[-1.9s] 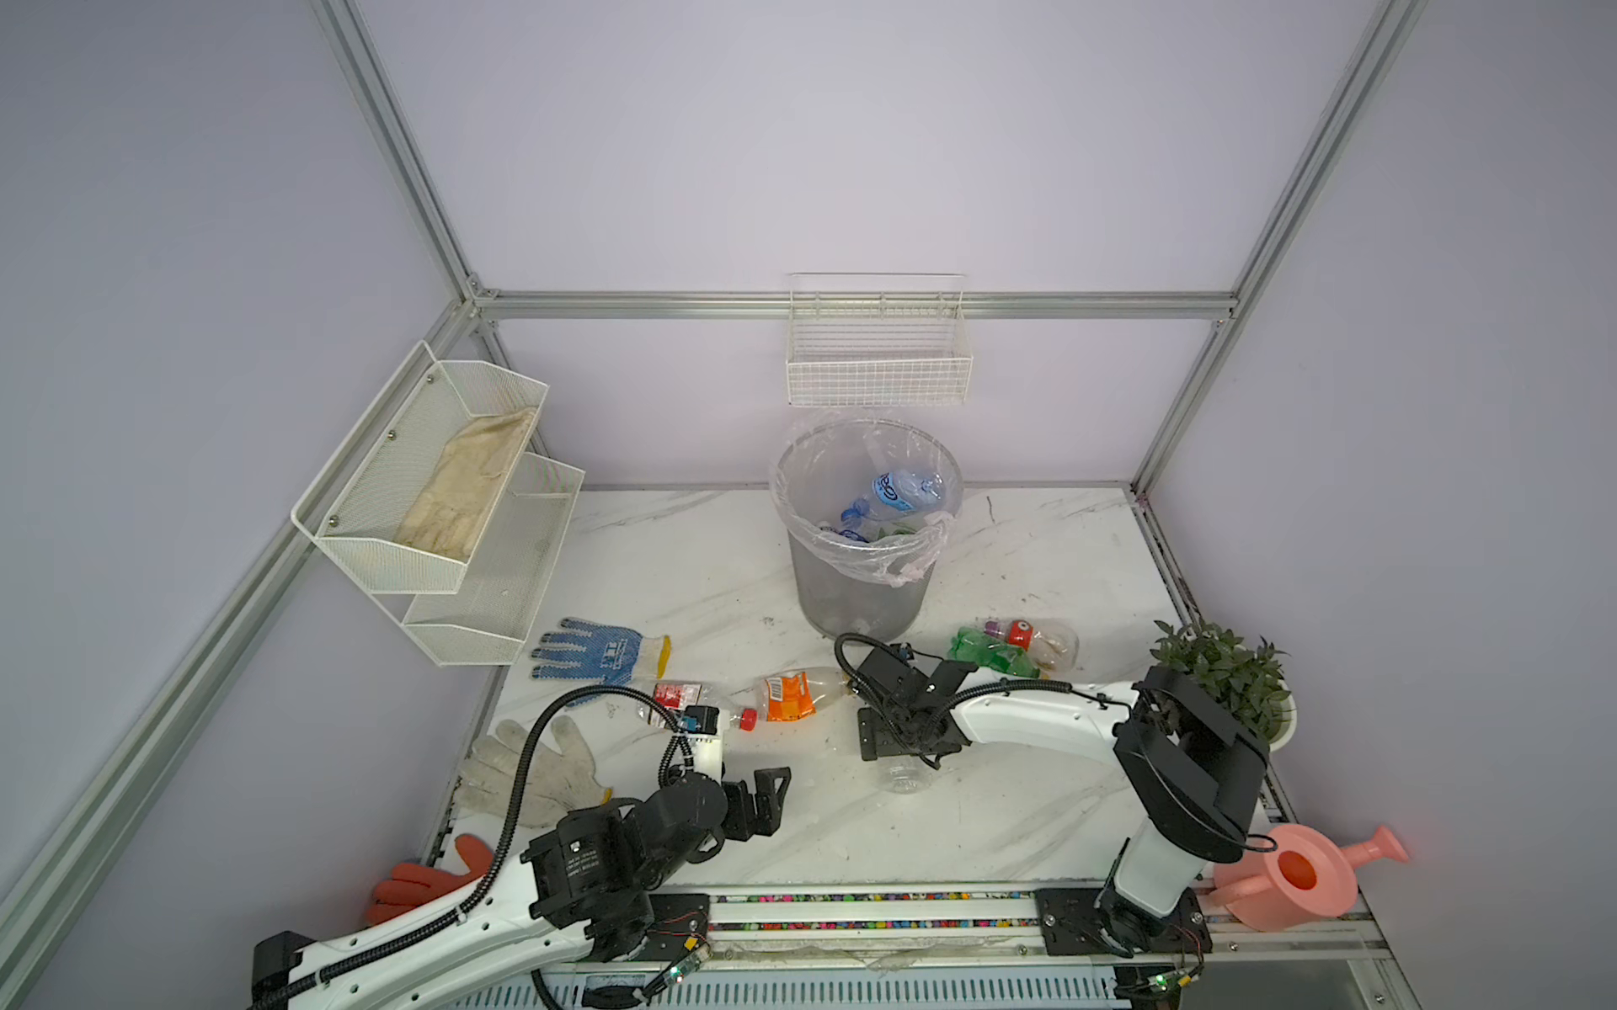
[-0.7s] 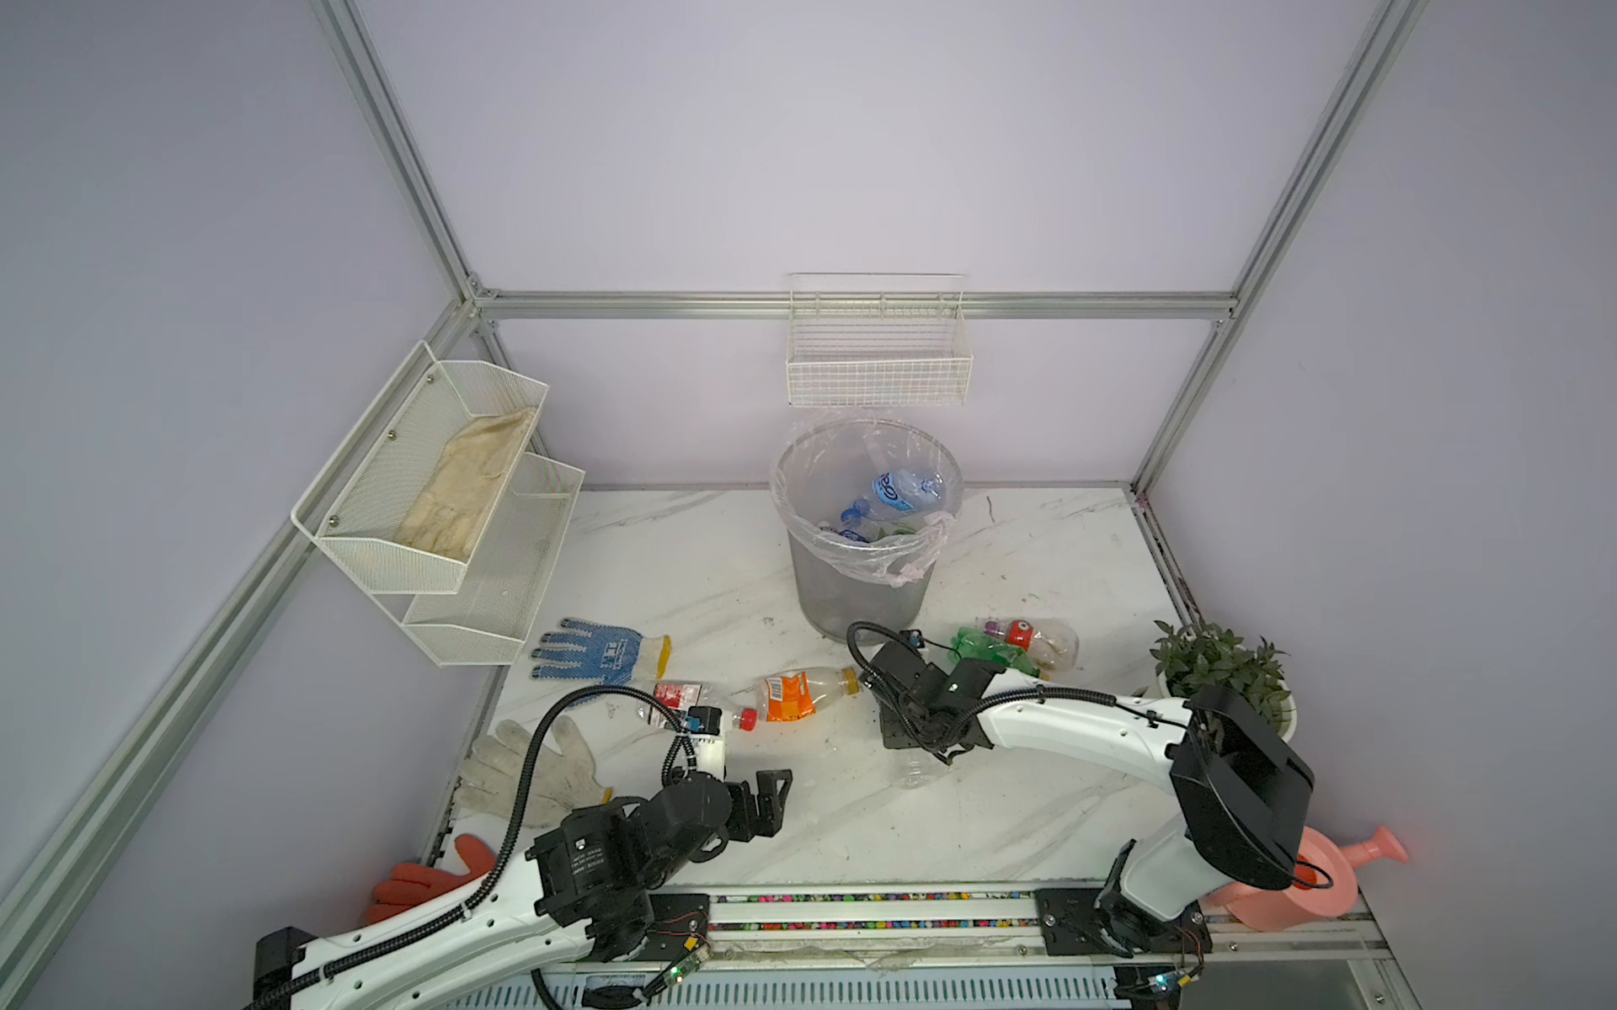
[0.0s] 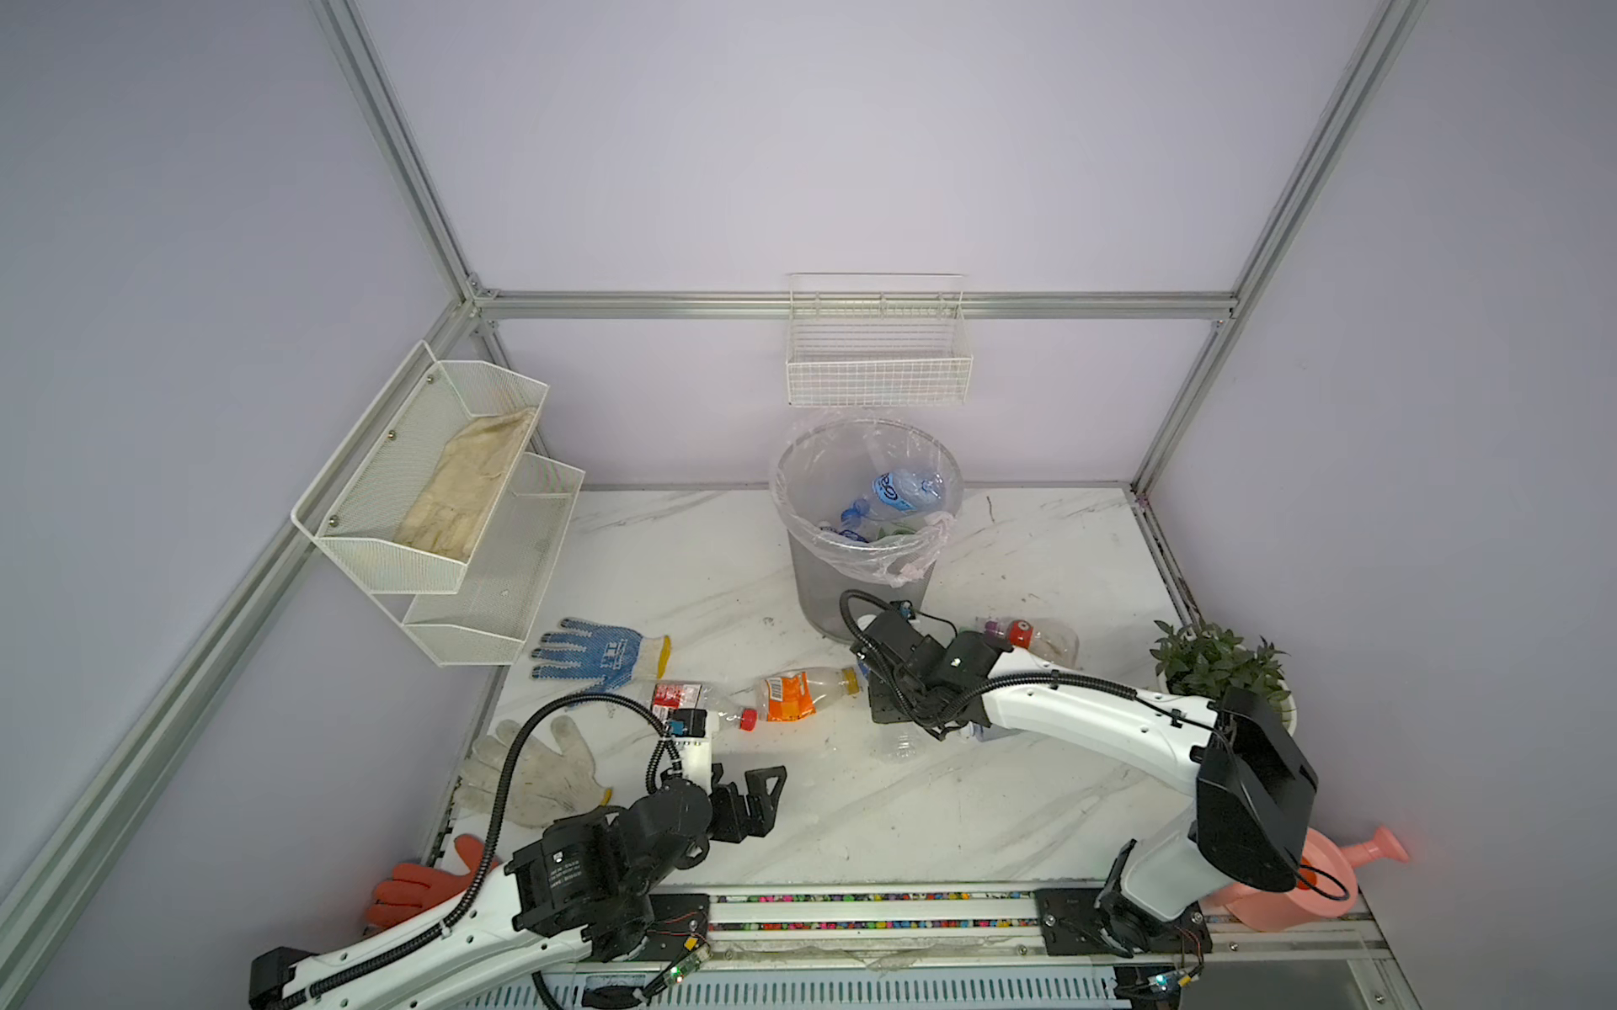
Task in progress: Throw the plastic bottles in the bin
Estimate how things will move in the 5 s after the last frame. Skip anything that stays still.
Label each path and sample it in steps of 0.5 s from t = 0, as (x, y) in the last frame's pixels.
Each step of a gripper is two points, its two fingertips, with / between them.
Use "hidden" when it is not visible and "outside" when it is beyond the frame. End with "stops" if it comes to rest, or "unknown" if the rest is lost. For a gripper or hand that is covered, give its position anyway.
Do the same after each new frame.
blue-label bottle with white cap: (892, 692) (857, 606) (852, 588) (869, 490) (889, 419) (864, 513) stops
robot's left gripper: (725, 768)/(784, 772) (720, 772)/(780, 775) (720, 772)/(780, 775) (719, 772)/(779, 775) (714, 776)/(775, 779) (712, 777)/(773, 780) (708, 774)/(772, 783) (724, 725)/(790, 743) (774, 671)/(833, 699) (781, 682)/(833, 714) (787, 688)/(838, 721)
robot's right gripper: (885, 696)/(898, 695) (860, 623)/(874, 621) (855, 606)/(869, 604) (865, 511)/(880, 510) (885, 435)/(899, 437) (860, 467)/(927, 470) (896, 478)/(966, 482) (911, 526)/(979, 528) (930, 558)/(997, 557) (938, 574)/(1006, 573) (946, 578)/(1012, 581)

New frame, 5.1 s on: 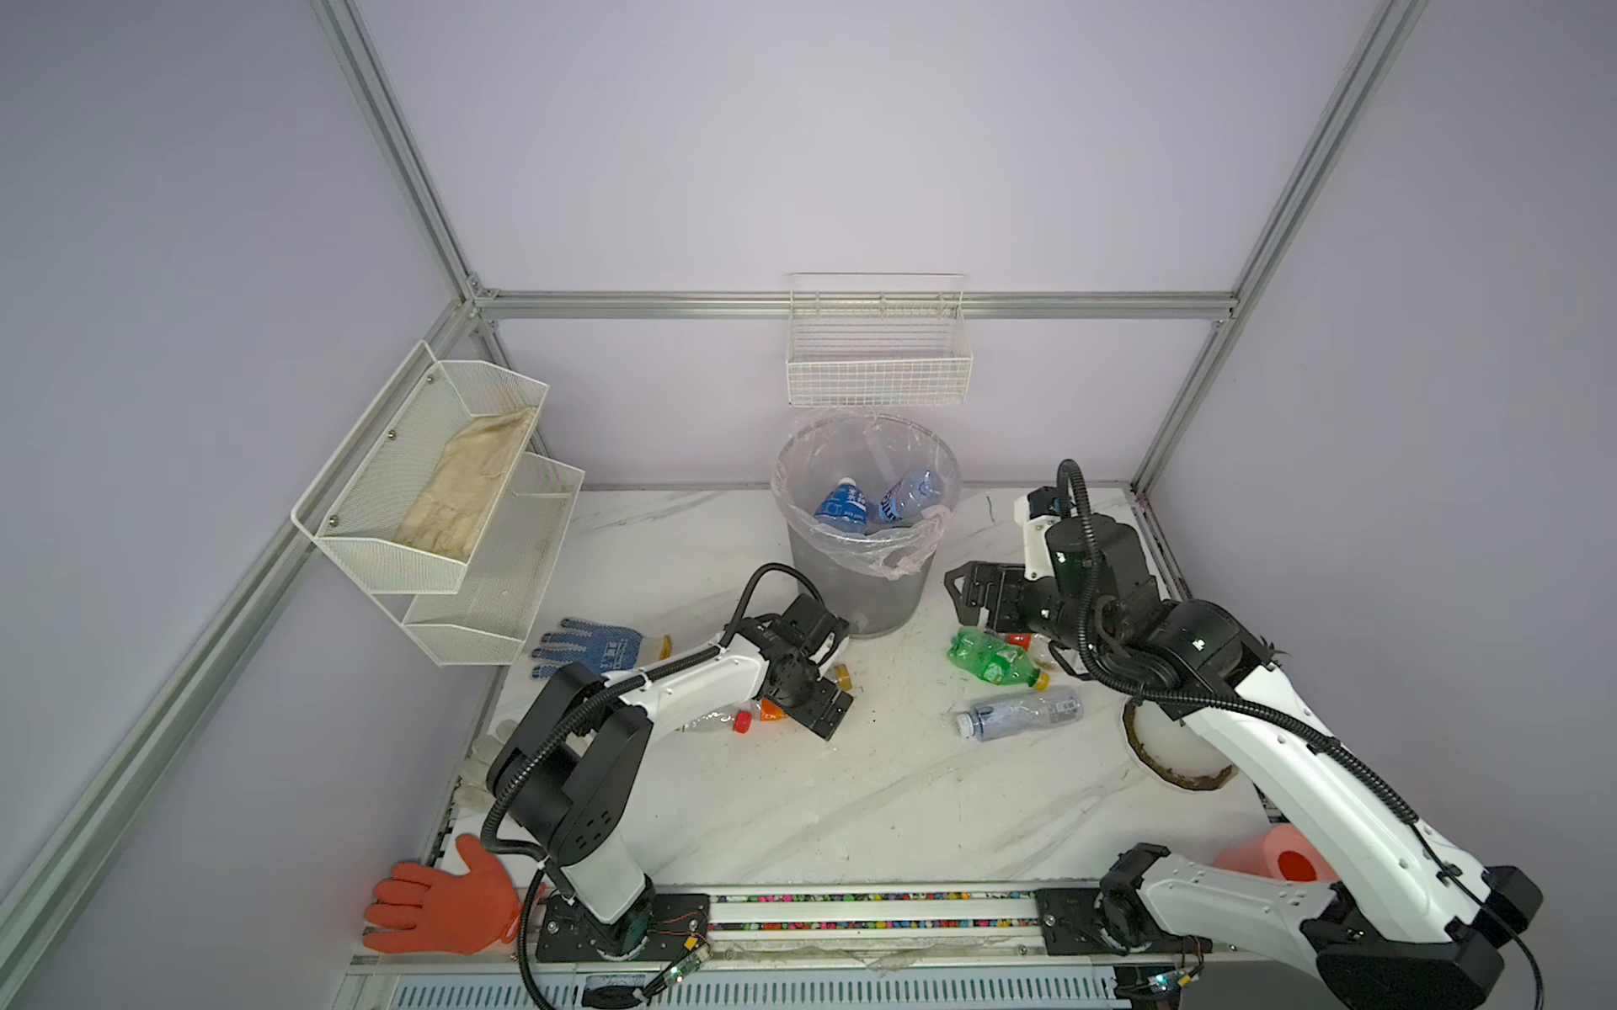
orange-label bottle: (801, 694) (808, 699) (816, 704) (829, 715) (836, 729) (836, 736) (834, 737) (834, 737) (834, 737) (826, 743) (817, 757)
robot's left gripper: (788, 689)/(839, 722) (801, 696)/(851, 731) (809, 701)/(859, 732) (822, 713)/(870, 742) (826, 726)/(876, 752) (823, 734)/(874, 753) (823, 734)/(874, 752) (819, 736)/(872, 755) (819, 739)/(871, 757) (817, 738)/(868, 756) (792, 741)/(851, 766)
robot's right gripper: (947, 578)/(1013, 581) (943, 591)/(1007, 595) (942, 612)/(1001, 618) (958, 618)/(1015, 627) (971, 630)/(1026, 640) (976, 633)/(1033, 643) (978, 646)/(1028, 663) (978, 650)/(1028, 668) (976, 653)/(1026, 671) (978, 657)/(1027, 673) (982, 673)/(1034, 687)

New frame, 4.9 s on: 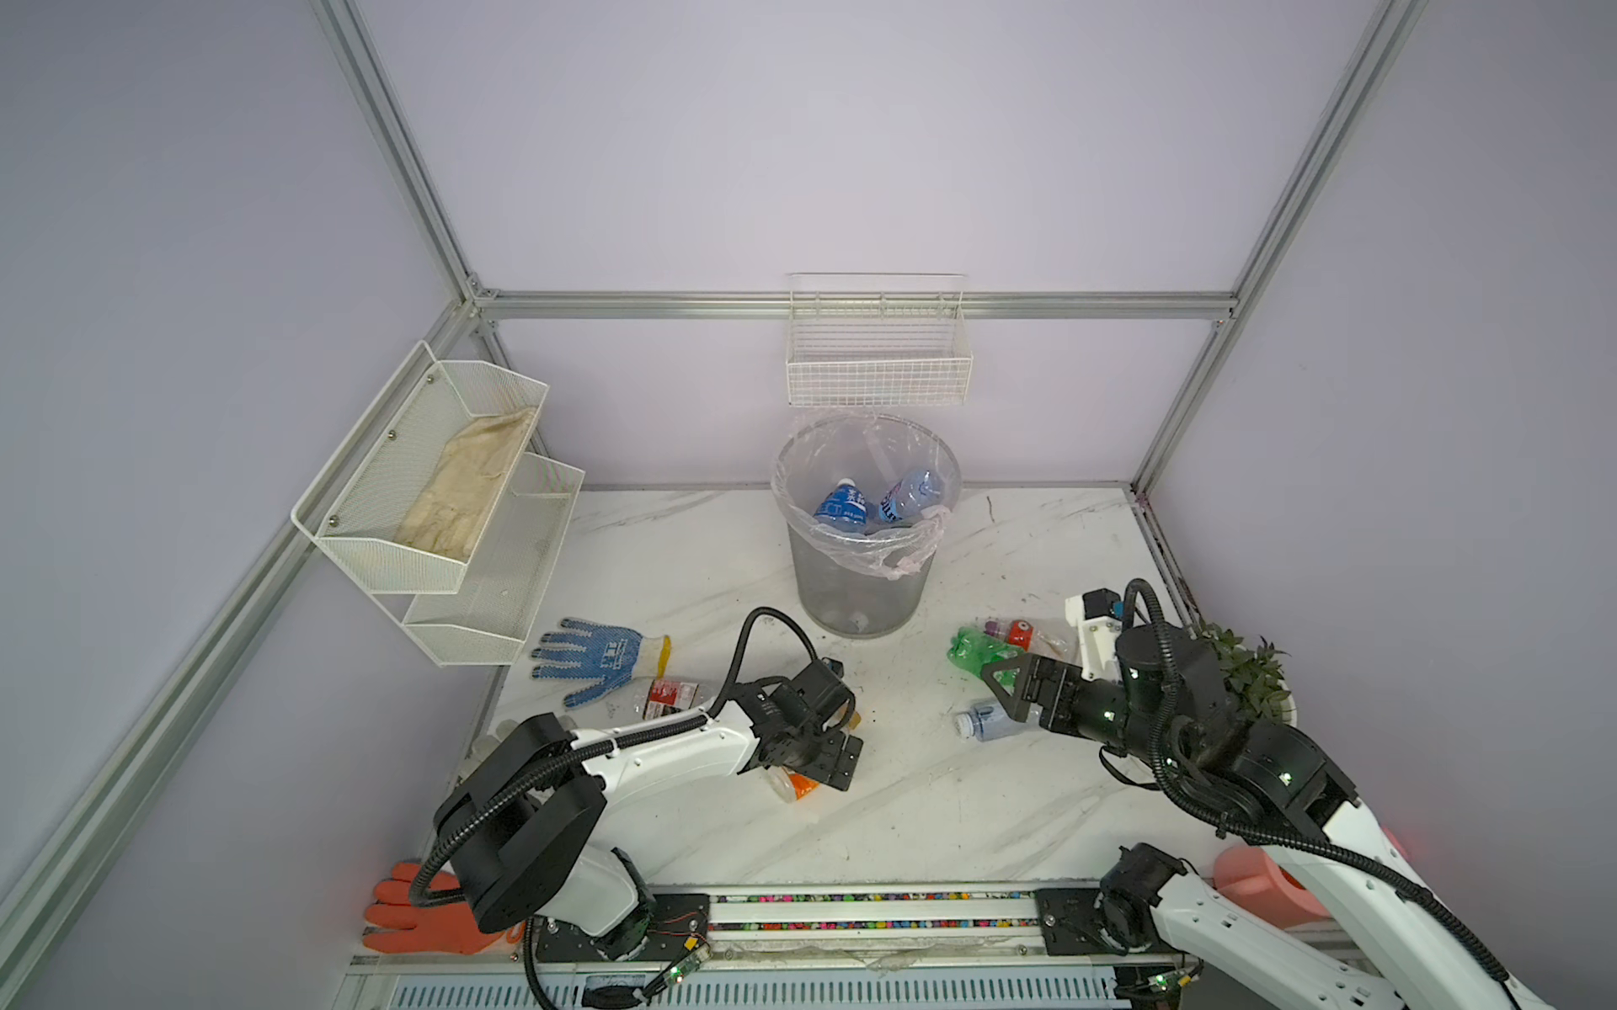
orange-label bottle: (816, 755) (819, 765) (817, 761) (814, 752) (806, 727) (799, 701) (780, 687) (774, 662) (795, 594) (824, 493) (849, 492)
robot's left gripper: (792, 741)/(851, 765) (795, 737)/(848, 760) (806, 734)/(843, 750) (815, 727)/(848, 740) (807, 706)/(839, 719) (801, 675)/(834, 686) (781, 657)/(814, 669) (774, 633)/(807, 646) (797, 570)/(832, 584) (822, 462)/(858, 474) (842, 392)/(911, 403)
robot's right gripper: (982, 669)/(1033, 683) (985, 682)/(1038, 695) (988, 682)/(1039, 695) (998, 677)/(1047, 691) (1014, 681)/(1062, 695) (1014, 681)/(1063, 695) (998, 656)/(1049, 669) (979, 649)/(1027, 664) (967, 644)/(1015, 659) (974, 644)/(1021, 657) (983, 645)/(1034, 660)

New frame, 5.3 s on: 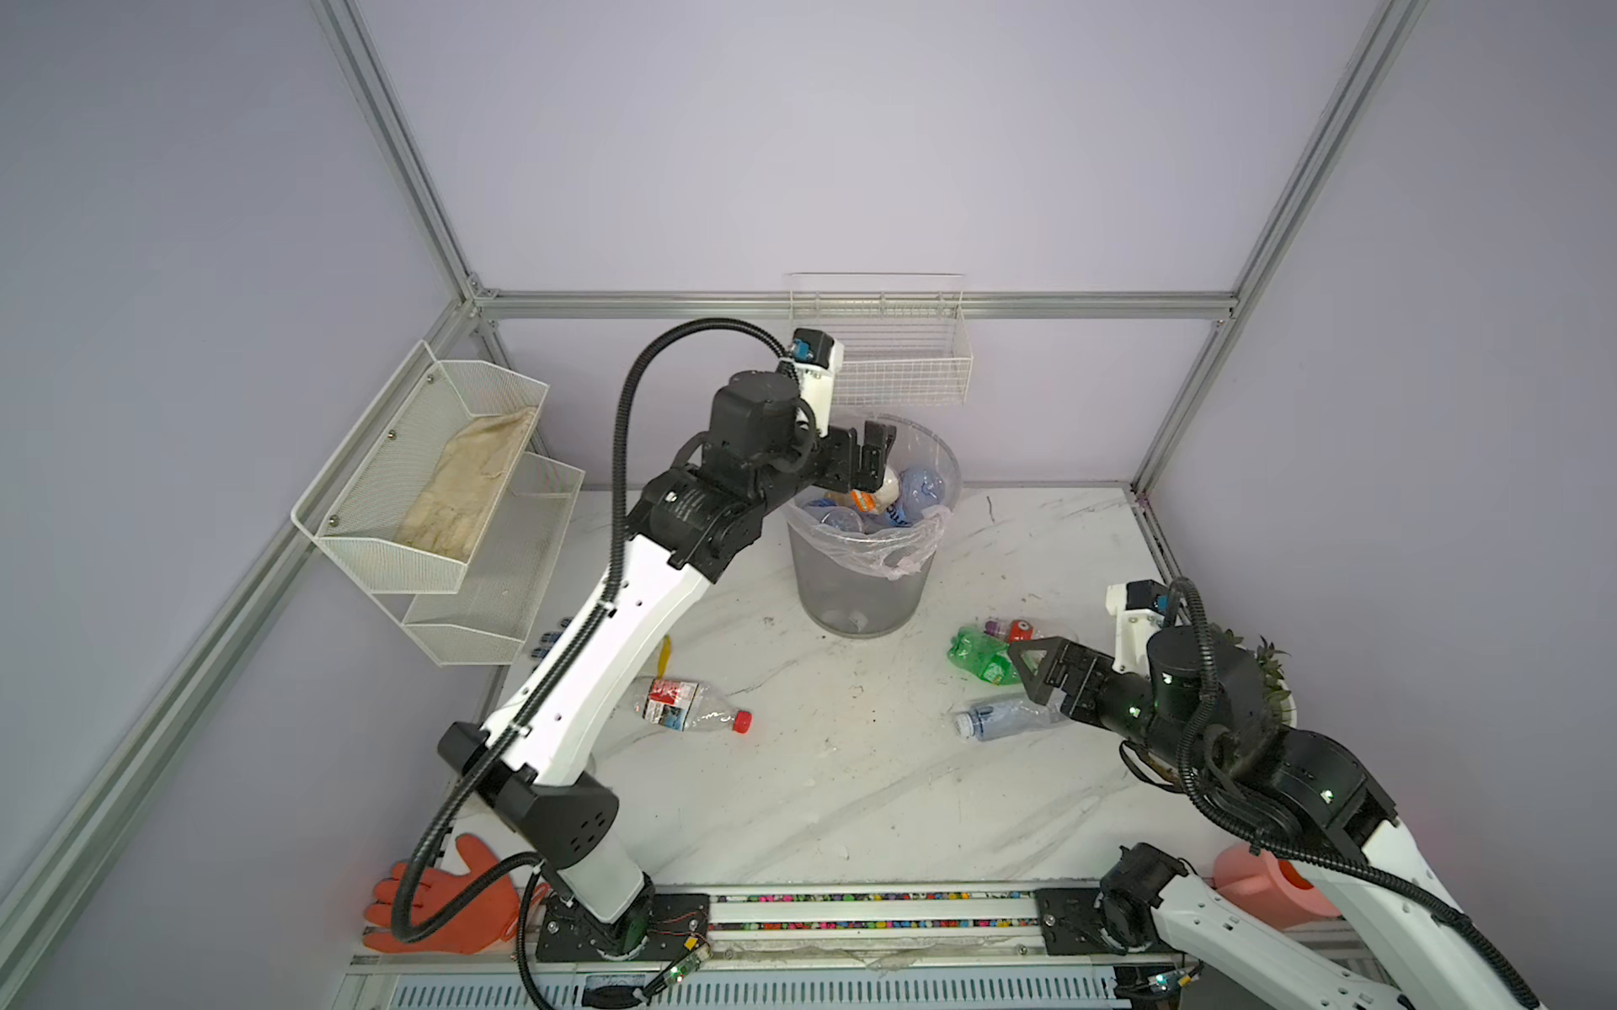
clear bluish bottle with white cap: (1018, 715) (1018, 715) (1018, 715) (1018, 715) (1030, 718) (1053, 673) (1044, 550) (956, 482) (886, 447) (884, 462) (889, 505)
robot's left gripper: (817, 415)/(892, 431) (775, 494)/(852, 516) (740, 609)/(811, 626) (740, 651)/(808, 665) (739, 665)/(807, 679) (738, 672)/(804, 685) (731, 689)/(797, 697) (709, 711)/(774, 707) (679, 726)/(740, 708) (668, 735)/(729, 713) (661, 731)/(721, 703)
robot's right gripper: (1009, 646)/(1065, 667) (1021, 668)/(1076, 719) (993, 683)/(1044, 735) (991, 687)/(1034, 735) (1004, 716)/(1013, 728) (1031, 687)/(1042, 702) (1047, 531)/(1061, 544) (897, 497)/(914, 500) (852, 437)/(871, 441) (841, 474)/(901, 489) (894, 449)/(956, 466)

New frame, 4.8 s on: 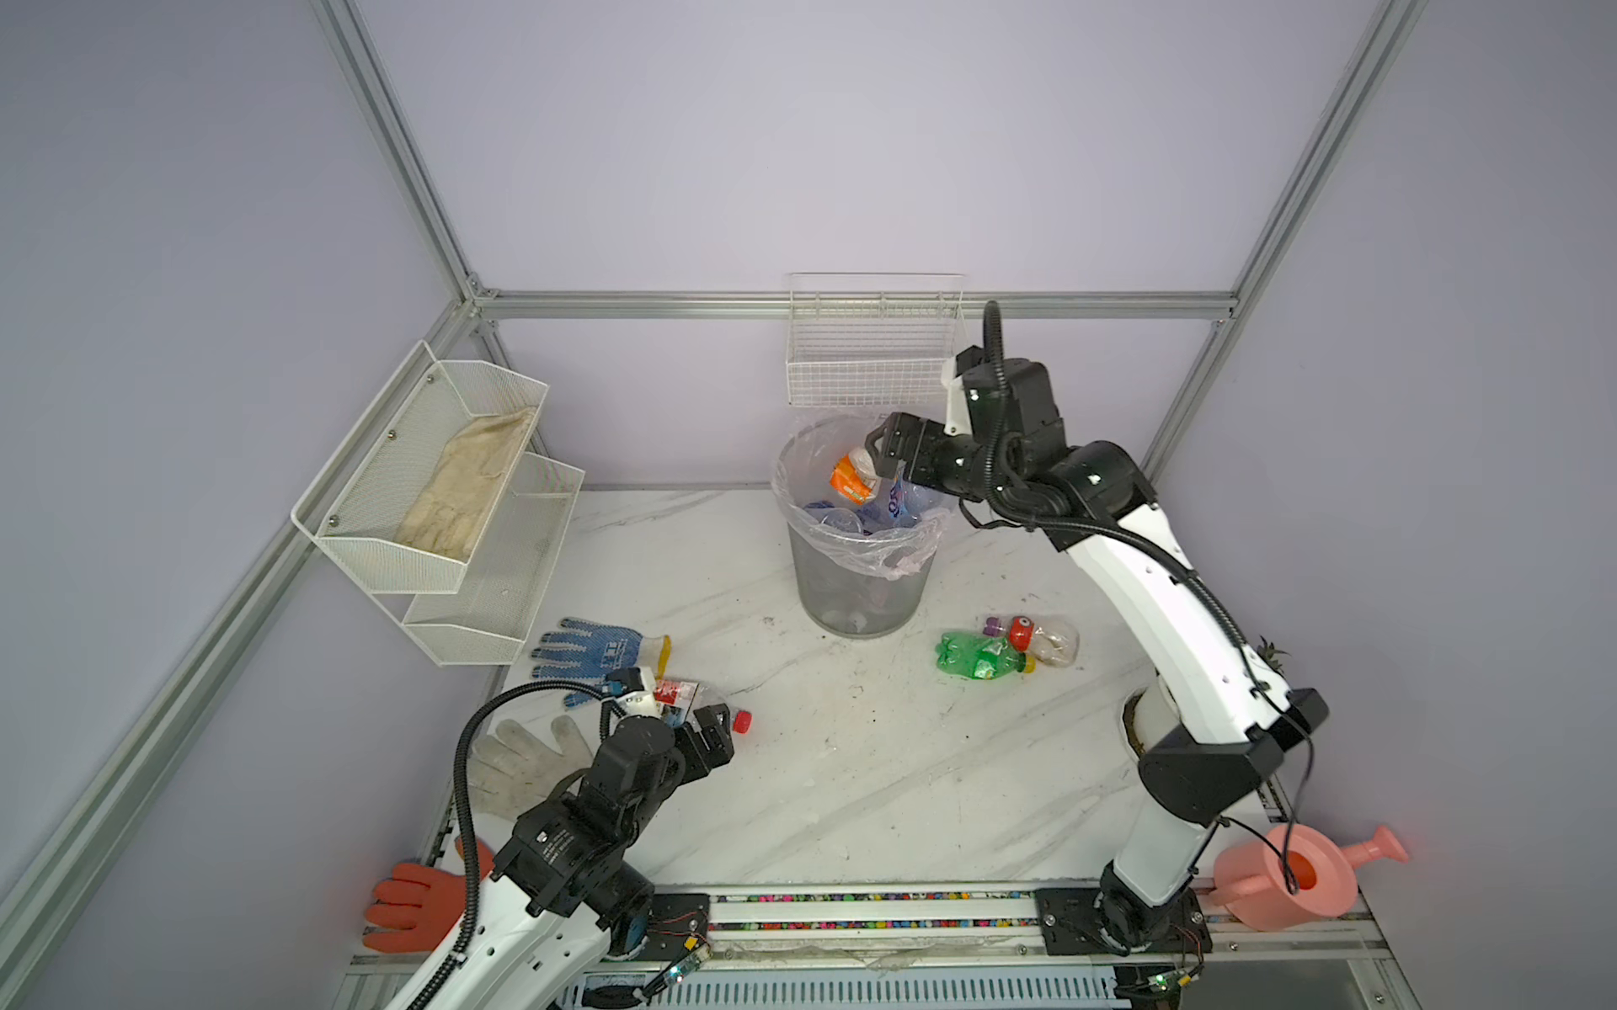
red-label bottle with red cap: (695, 707) (695, 707) (695, 707) (694, 707) (693, 706) (697, 703) (703, 659) (736, 567) (785, 510) (844, 472) (852, 487)
robot's left gripper: (665, 733)/(726, 710) (655, 725)/(709, 688) (660, 726)/(702, 677) (669, 717)/(708, 667) (684, 696)/(707, 669) (689, 693)/(712, 671) (678, 644)/(703, 627) (712, 535)/(742, 527) (769, 461)/(803, 461) (831, 427)/(864, 433) (838, 386)/(912, 396)
robot's right gripper: (867, 441)/(930, 459) (900, 491)/(962, 505) (906, 511)/(967, 522) (906, 519)/(968, 529) (913, 518)/(975, 529) (933, 519)/(994, 531) (946, 562)/(1008, 572) (959, 595)/(1022, 608) (966, 618)/(1028, 633) (975, 628)/(1036, 642) (985, 629)/(1046, 645)

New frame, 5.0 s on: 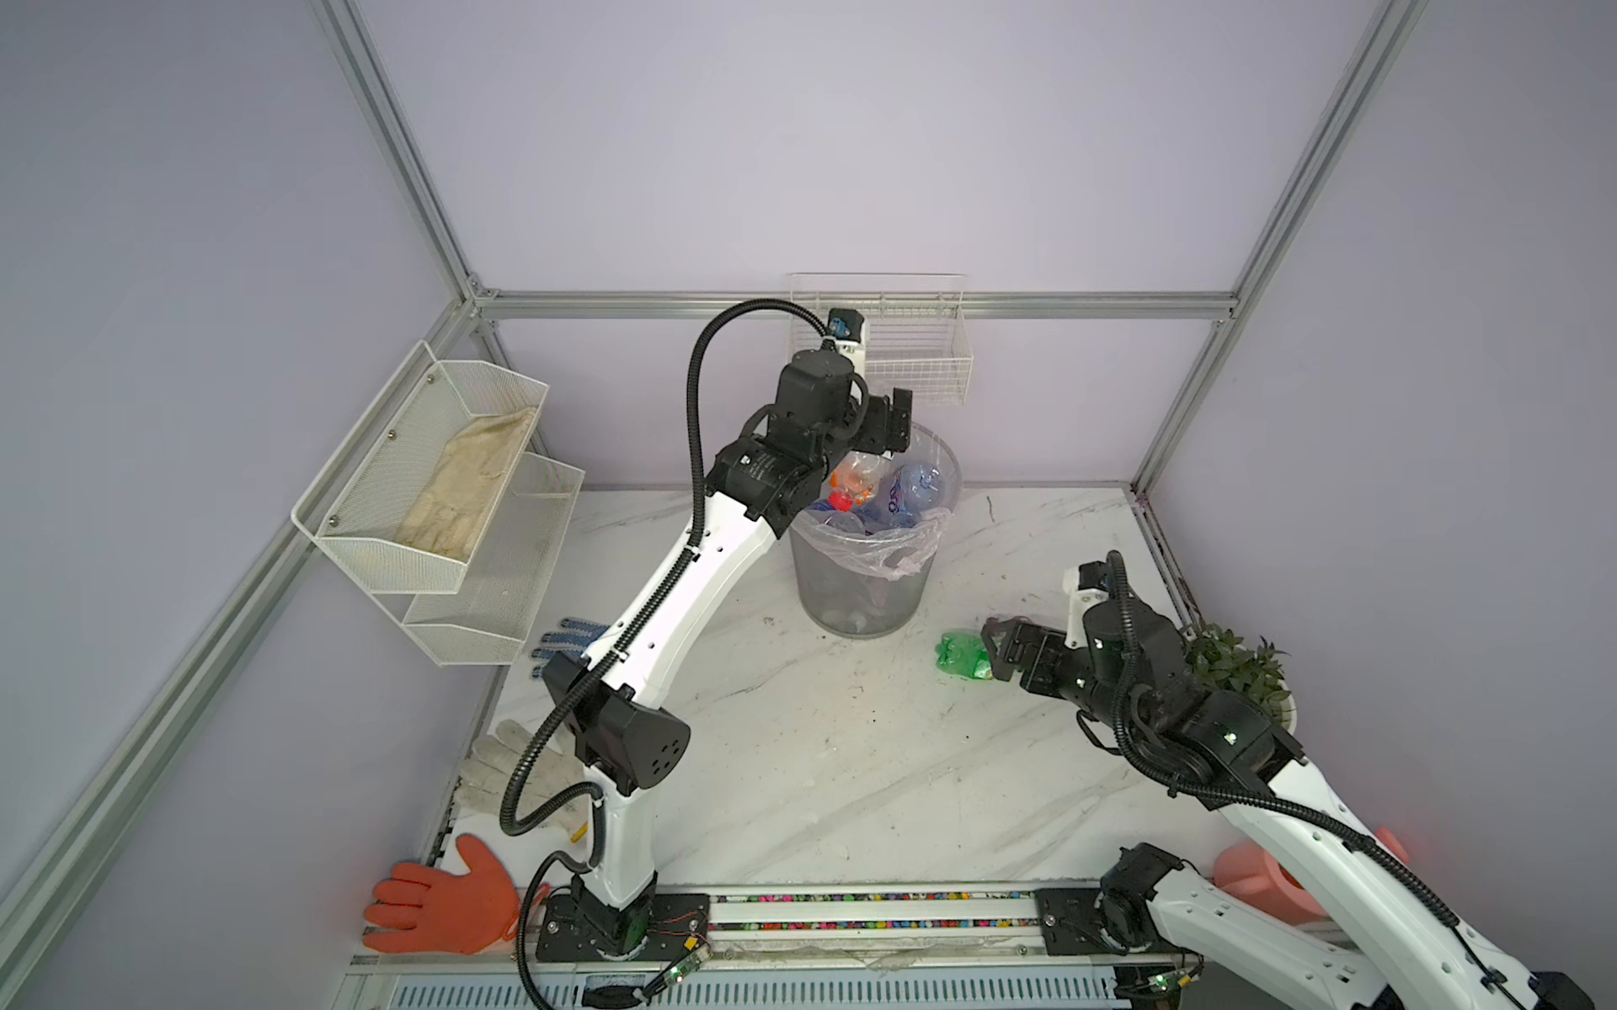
green bottle with yellow cap: (983, 656) (983, 656) (983, 656) (983, 656) (983, 656) (983, 656) (990, 654) (993, 624) (1023, 470) (931, 365) (877, 500)
robot's left gripper: (838, 386)/(912, 396) (815, 457)/(893, 468) (778, 541)/(854, 556) (741, 587)/(814, 601) (719, 625)/(790, 636) (717, 633)/(785, 642) (705, 640)/(773, 648) stops
robot's right gripper: (985, 629)/(1046, 645) (987, 627)/(1047, 644) (957, 631)/(1016, 655) (972, 617)/(1018, 666) (988, 626)/(1026, 681) (969, 612)/(1004, 664) (977, 649)/(982, 656) (985, 619)/(989, 626) (1013, 461)/(1016, 467) (890, 356)/(902, 370) (906, 370)/(956, 406)

